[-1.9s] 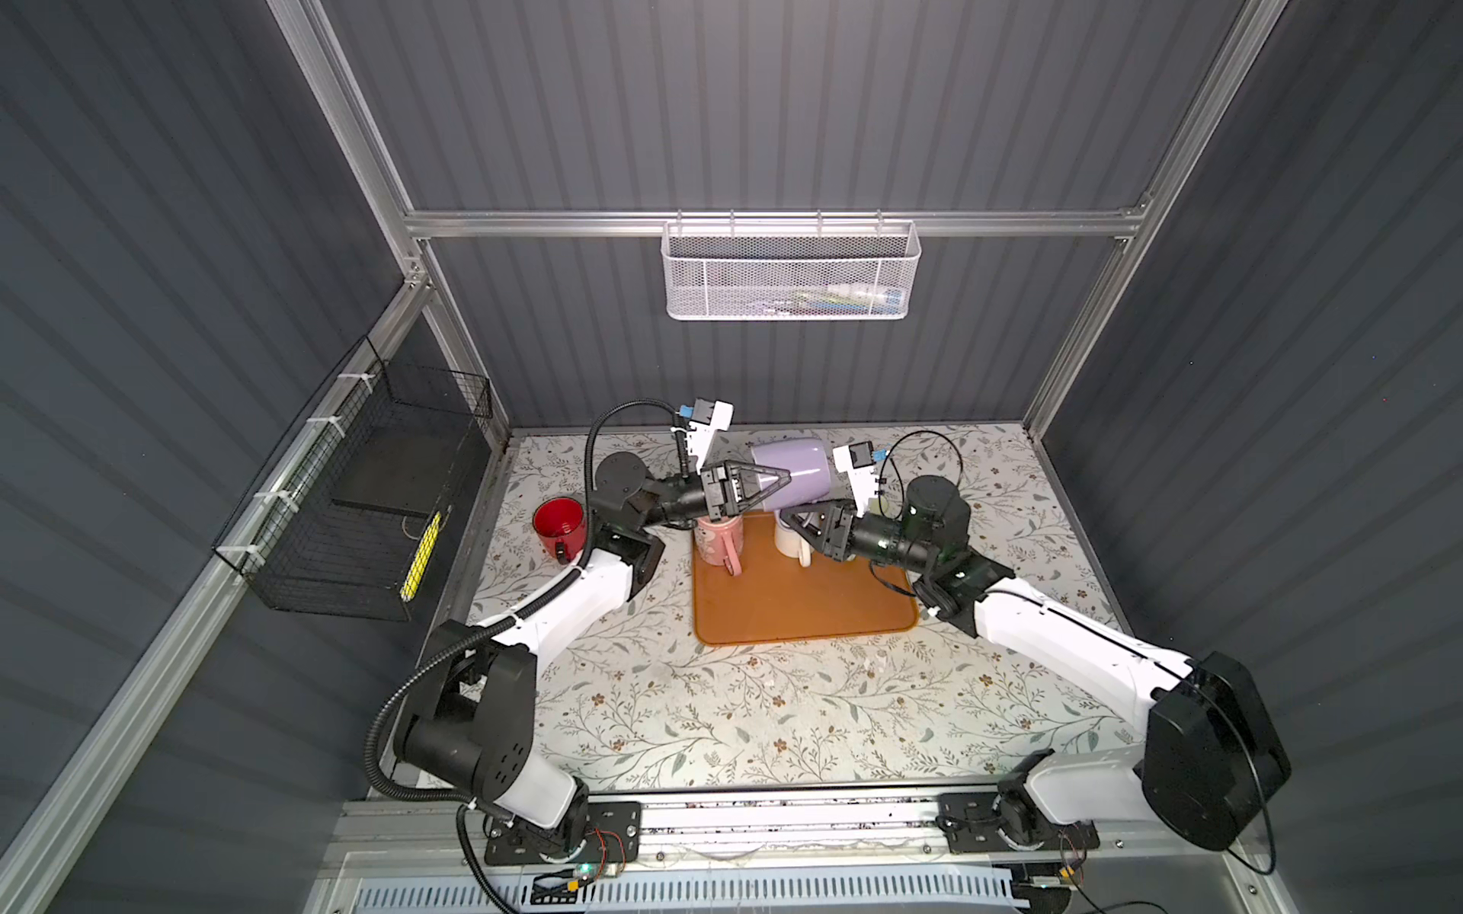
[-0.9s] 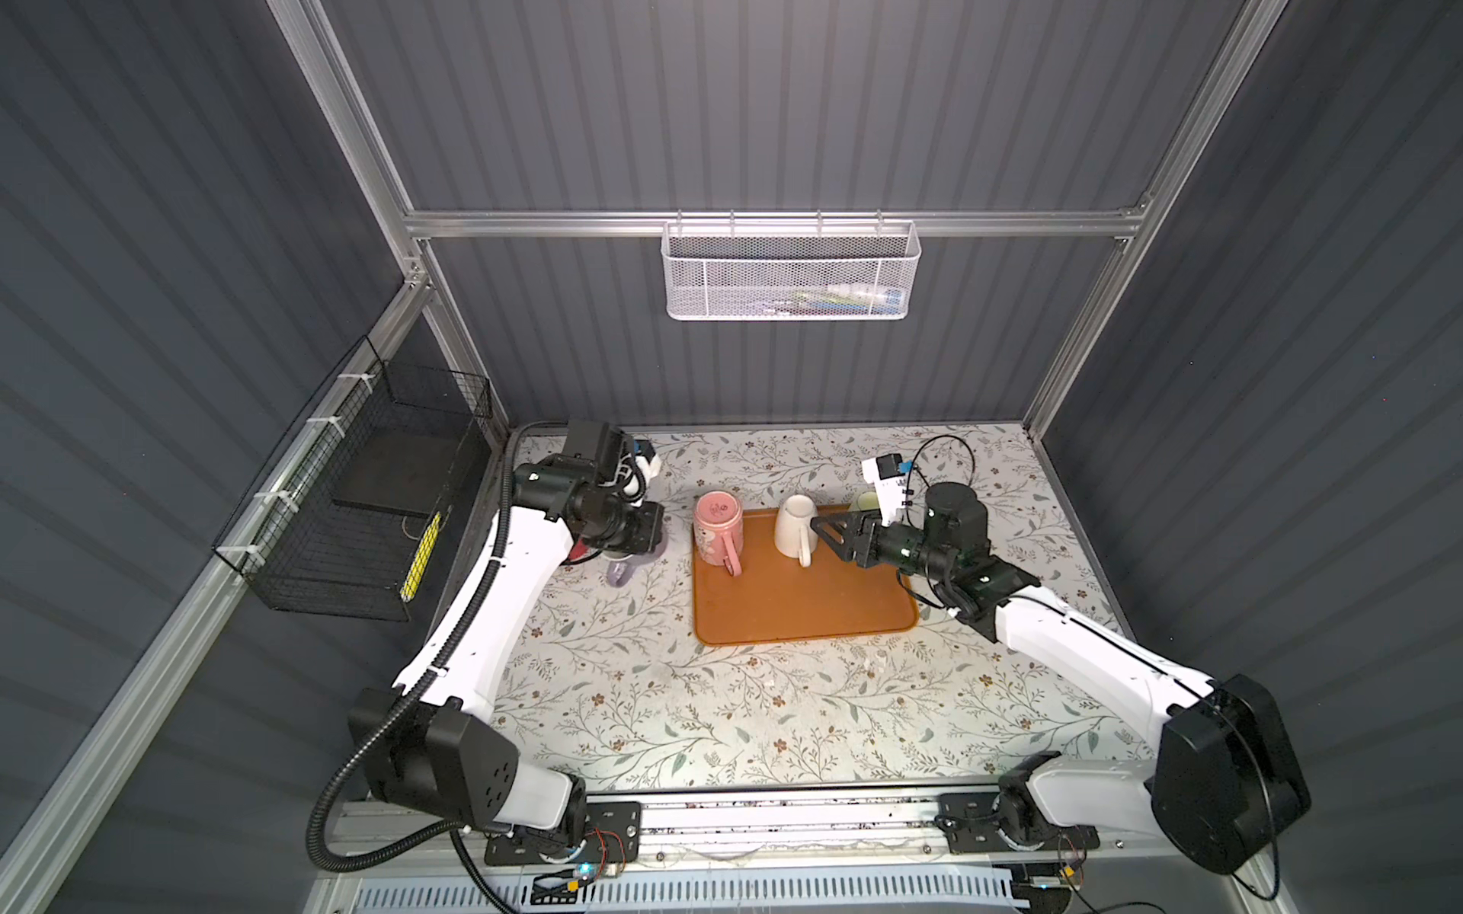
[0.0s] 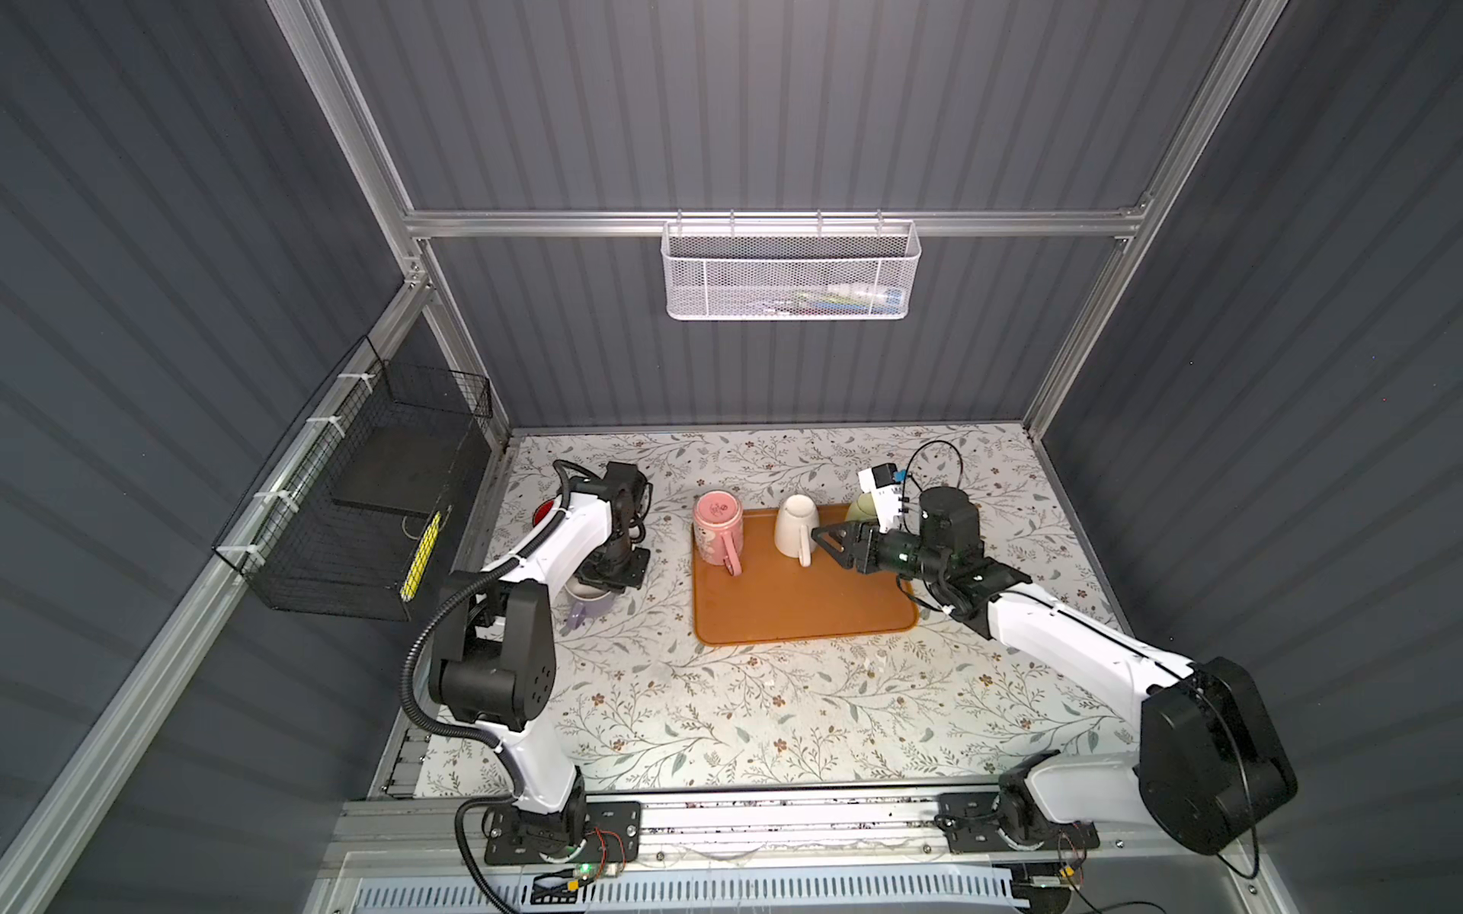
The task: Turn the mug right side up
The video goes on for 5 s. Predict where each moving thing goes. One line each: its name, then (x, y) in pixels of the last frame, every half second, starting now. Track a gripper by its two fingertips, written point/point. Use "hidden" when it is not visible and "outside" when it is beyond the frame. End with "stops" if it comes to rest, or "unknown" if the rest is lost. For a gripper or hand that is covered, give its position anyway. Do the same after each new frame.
robot's left gripper: (614, 590)/(618, 590) (618, 583)/(621, 584) (609, 578)/(629, 581) (597, 556)/(631, 562) (631, 516)/(668, 522) (709, 560)/(744, 556) (718, 564)/(752, 558) (724, 566)/(755, 560) (726, 565)/(750, 560) stops
robot's right gripper: (814, 533)/(829, 530) (815, 536)/(832, 534) (817, 541)/(835, 539) (819, 543)/(839, 540) (832, 527)/(856, 524) (859, 514)/(885, 512) (858, 520)/(884, 518) (869, 520)/(894, 520) stops

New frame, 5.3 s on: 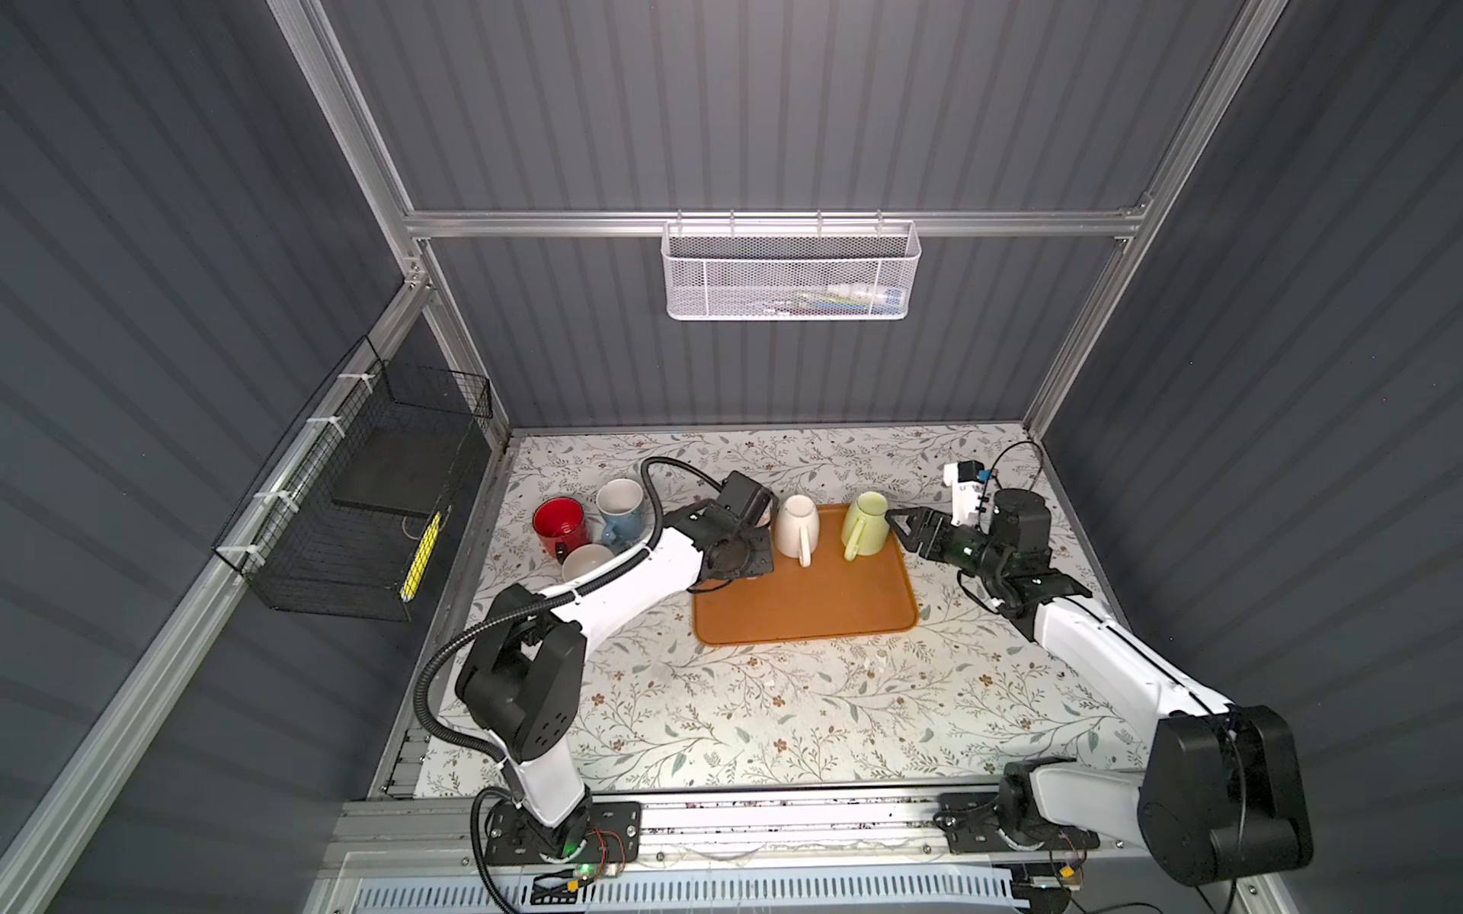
pink patterned mug: hidden (721, 531) (719, 533) (718, 535) (718, 535) (724, 536) (741, 540) (763, 524) (781, 506) (786, 497) (788, 490)
robot's left gripper: (749, 557)/(757, 556) (747, 576)/(754, 575) (729, 591)/(740, 591) (719, 591)/(740, 590) (727, 590)/(735, 589) (730, 592)/(737, 592) (726, 578)/(733, 579) (754, 561)/(761, 561) (776, 537)/(781, 536) (783, 537)/(788, 536) (793, 530)/(797, 529)
robot's right gripper: (887, 514)/(906, 519) (888, 526)/(906, 531) (889, 526)/(909, 530) (890, 530)/(909, 535) (891, 529)/(911, 534) (888, 532)/(908, 537) (871, 531)/(886, 535) (857, 539)/(866, 542) (828, 533)/(829, 534) (823, 515)/(821, 513) (813, 506)/(811, 504)

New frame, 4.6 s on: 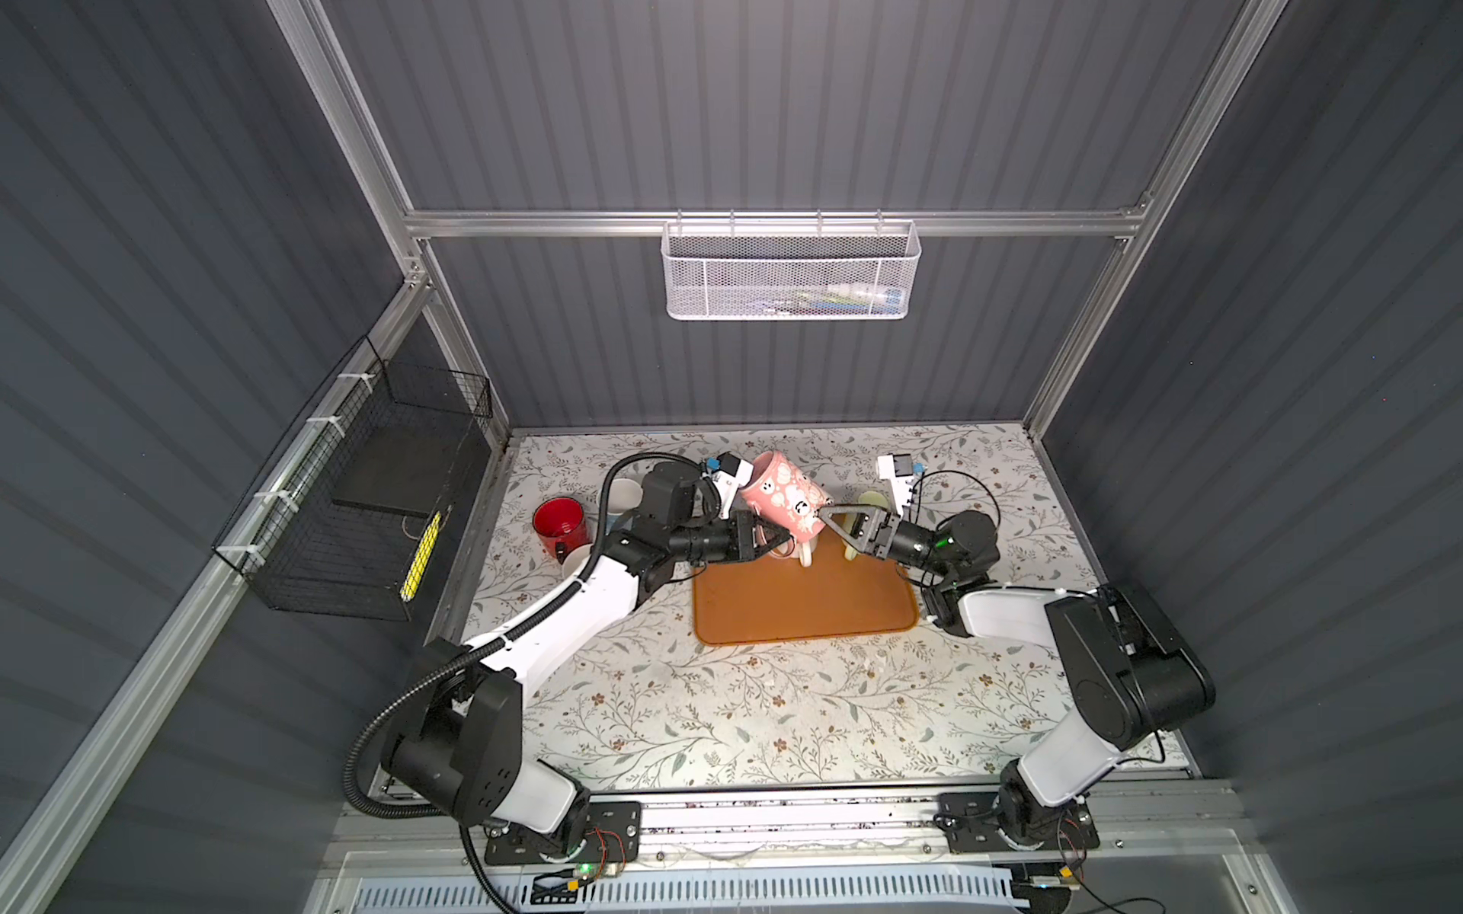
pink patterned mug: (786, 496) (789, 489) (791, 482) (789, 500) (815, 517) (900, 508) (962, 535) (978, 539) (978, 536) (976, 529) (976, 523)
robot's left gripper: (784, 534)/(789, 534) (793, 527)/(797, 526) (793, 524)/(798, 523) (776, 538)/(789, 537) (709, 511)/(729, 511) (678, 502)/(702, 502) (699, 503)/(724, 508) (713, 517)/(739, 525) stops
robot's right gripper: (819, 514)/(817, 512) (811, 502)/(809, 501) (809, 499)/(808, 499) (803, 505)/(802, 505) (817, 516)/(818, 516) (863, 507)/(865, 507) (960, 513)/(964, 514) (962, 514)/(965, 515) (955, 520)/(958, 521) (955, 518)/(959, 518) (945, 511)/(973, 513)

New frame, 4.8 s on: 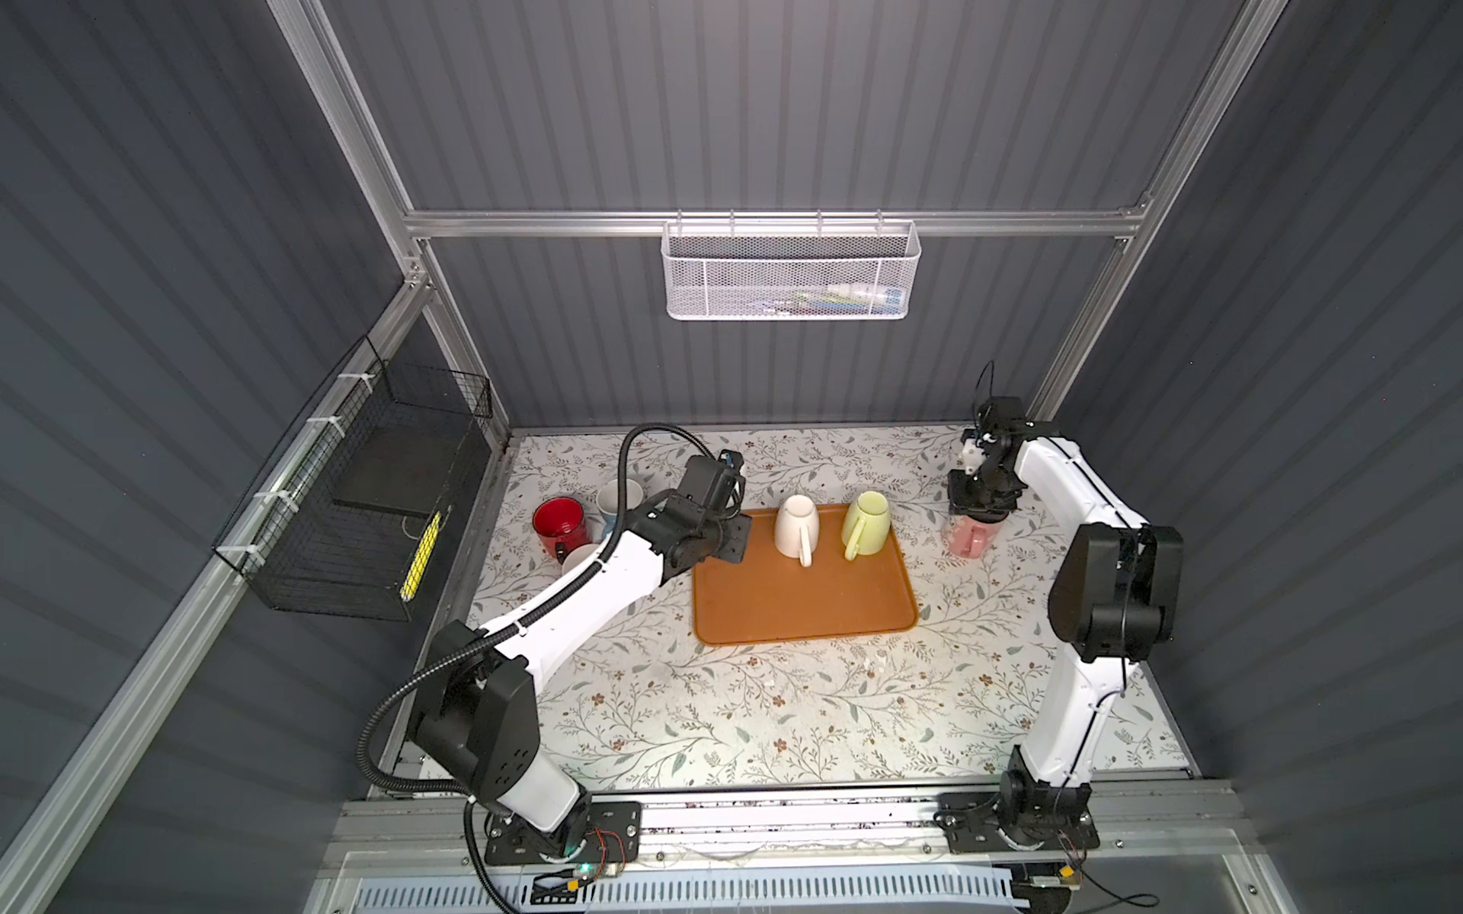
robot's left gripper: (721, 523)/(746, 531) (728, 528)/(758, 536) (756, 552)/(800, 554) (767, 556)/(820, 553) (768, 555)/(820, 551) (776, 560)/(818, 554) (790, 557)/(825, 552) (800, 556)/(819, 553) (802, 555)/(808, 554) (794, 565)/(800, 565) (787, 530)/(793, 531)
robot's right gripper: (950, 512)/(967, 513) (957, 494)/(993, 495) (968, 472)/(1011, 473) (955, 475)/(995, 478) (952, 474)/(991, 478) (951, 475)/(990, 478) (949, 475)/(988, 479) (949, 473)/(988, 476) (948, 473)/(987, 476) (942, 478)/(979, 481) (907, 510)/(936, 511)

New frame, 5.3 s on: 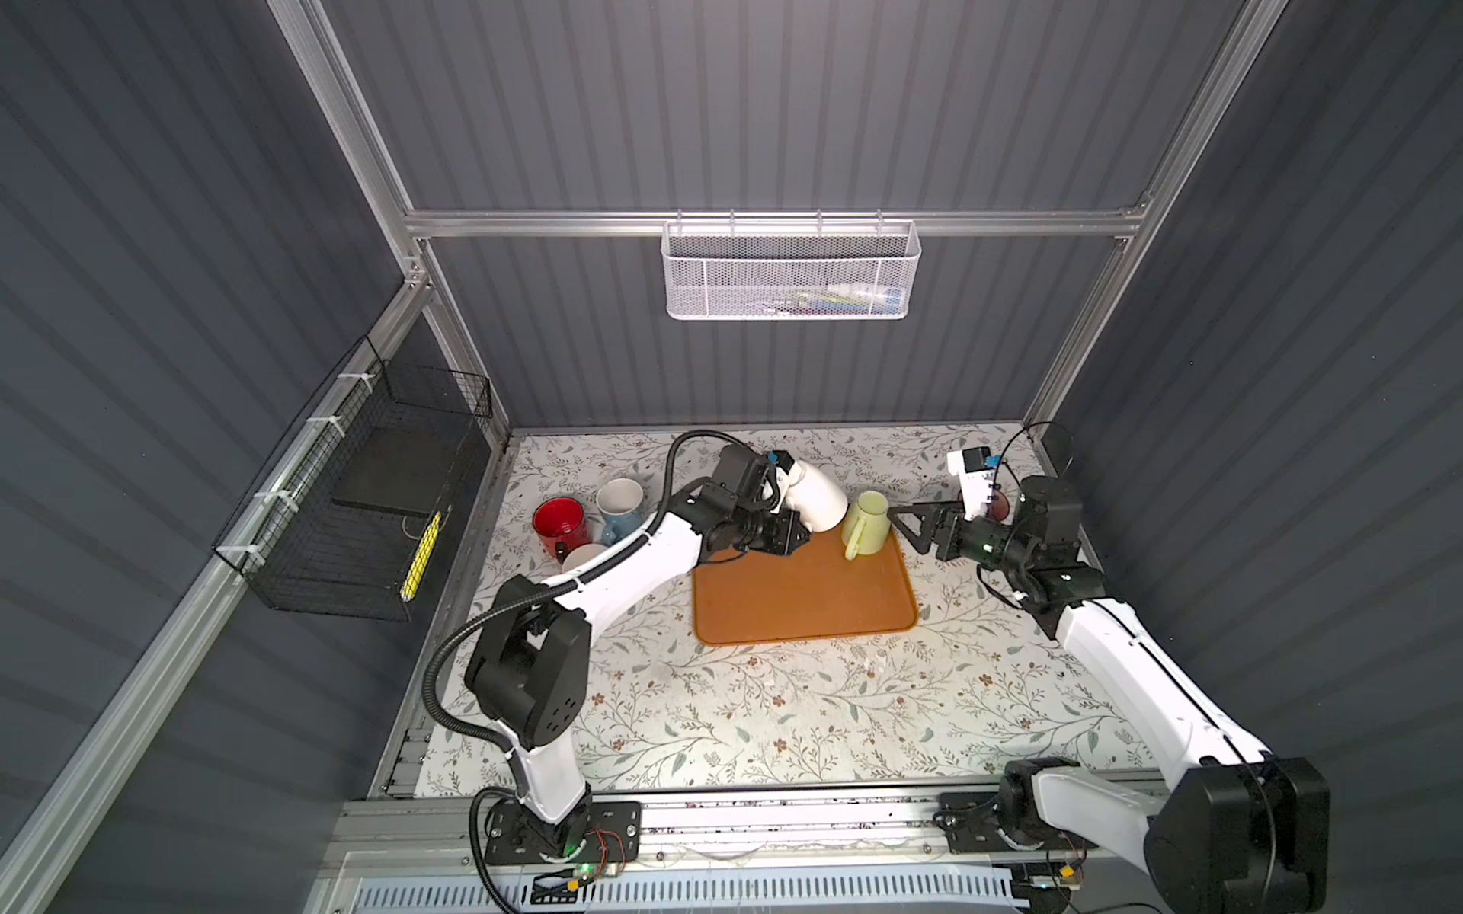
white mug: (812, 496) (809, 475) (819, 480) (825, 479) (821, 478) (816, 484) (822, 490) (868, 498) (968, 510) (1045, 523) (1052, 539)
robot's left gripper: (801, 532)/(806, 533) (800, 515)/(804, 516) (809, 524)/(813, 526) (818, 523)/(821, 525) (817, 520)/(820, 521) (806, 513)/(824, 520) (786, 511)/(810, 519) (701, 479)/(739, 485) (705, 490)/(745, 499) (721, 510)/(757, 522) (733, 522)/(768, 536)
robot's right gripper: (890, 512)/(912, 508) (863, 527)/(875, 515) (850, 516)/(857, 503) (836, 505)/(838, 497) (825, 498)/(825, 494) (823, 493)/(823, 492) (822, 498)/(823, 497) (858, 495)/(860, 495) (956, 507)/(959, 507) (1018, 517)/(1022, 517) (1027, 534)/(1031, 535)

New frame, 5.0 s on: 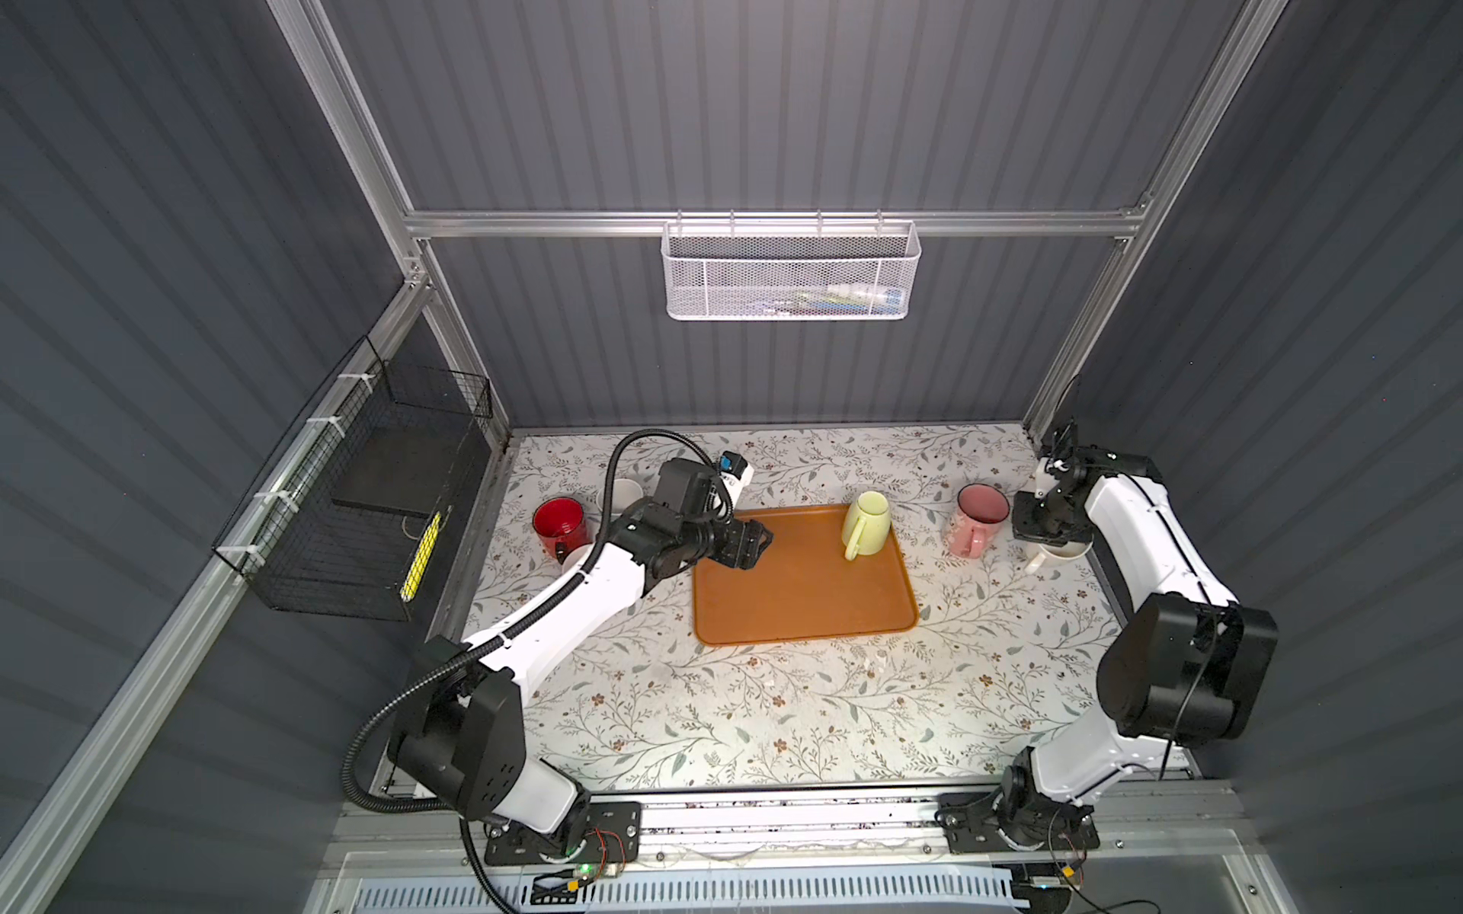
robot's left gripper: (733, 522)/(768, 536) (734, 531)/(770, 546) (742, 535)/(777, 550) (743, 535)/(777, 550) (761, 539)/(796, 557) (819, 543)/(854, 564) (835, 537)/(866, 557) (842, 544)/(865, 559) (844, 554)/(859, 563) stops
robot's right gripper: (1027, 534)/(1031, 535) (1014, 545)/(1017, 546) (1015, 539)/(1020, 539) (1012, 533)/(1026, 535) (1031, 501)/(1052, 504) (999, 481)/(1024, 482) (991, 477)/(1016, 479) stops

